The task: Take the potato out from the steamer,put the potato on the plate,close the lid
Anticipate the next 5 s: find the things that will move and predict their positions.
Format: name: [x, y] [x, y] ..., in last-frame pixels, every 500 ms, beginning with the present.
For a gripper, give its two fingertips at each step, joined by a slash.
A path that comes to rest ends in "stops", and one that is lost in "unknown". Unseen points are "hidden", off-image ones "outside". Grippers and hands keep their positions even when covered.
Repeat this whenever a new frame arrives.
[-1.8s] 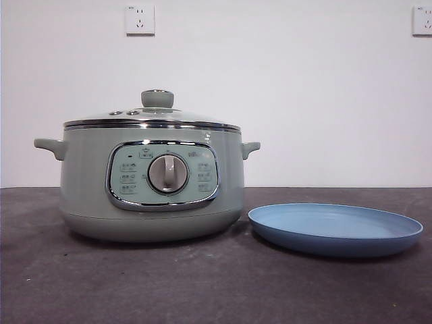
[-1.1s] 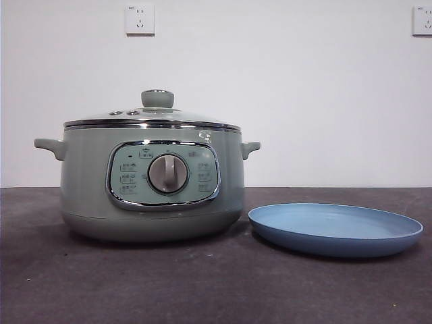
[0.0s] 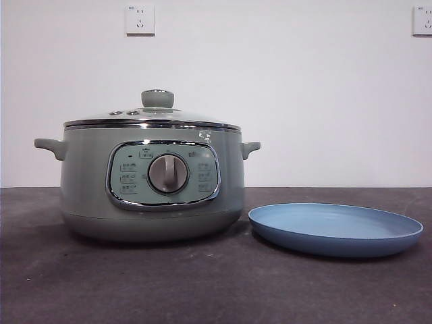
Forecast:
glass steamer lid with knob: [153, 113] [153, 113] [153, 113] [153, 113] [153, 113] [151, 107] [99, 17] hidden hidden hidden hidden
left gripper: outside outside outside [140, 99]/[179, 88] [148, 110]/[183, 104] [150, 98]/[173, 96] outside outside outside outside outside
right gripper: outside outside outside outside outside outside [314, 0]/[348, 8] [208, 0]/[256, 44] [132, 65]/[189, 96] [133, 125]/[195, 143] [136, 176]/[197, 183]

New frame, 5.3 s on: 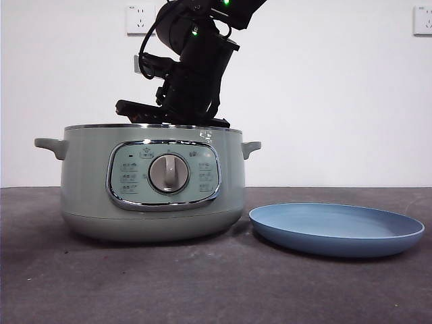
glass steamer lid with knob: hidden hidden hidden hidden hidden [67, 12] [118, 54] [146, 98] [154, 110] stops
orange-brown potato: hidden [221, 20] [312, 47] [335, 155] [337, 205] [340, 214] stops
left gripper: outside outside outside outside outside outside [120, 35]/[146, 33] [146, 88]/[169, 85] [154, 106]/[177, 103] [153, 109]/[179, 106] [126, 87]/[167, 86]
right gripper: [144, 174]/[188, 178] [198, 14]/[241, 16] [285, 47]/[336, 33] [306, 154]/[355, 142] [308, 201]/[357, 193] [311, 188]/[362, 185] [312, 95]/[372, 104] [362, 0]/[410, 6] [378, 0]/[422, 2] [383, 0]/[423, 4] [405, 0]/[422, 16]

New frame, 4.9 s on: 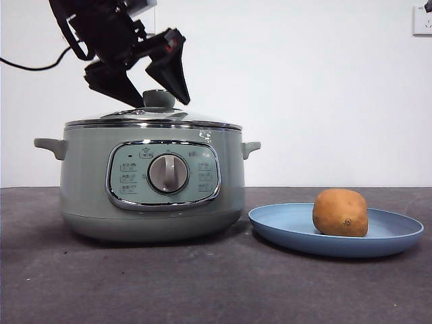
left gripper: [146, 110]/[188, 104] [47, 0]/[89, 18] outside outside outside outside outside outside outside outside outside
right gripper: [405, 0]/[425, 10] [405, 0]/[411, 37] [391, 0]/[399, 28] [383, 0]/[391, 6] [379, 0]/[387, 1] stops

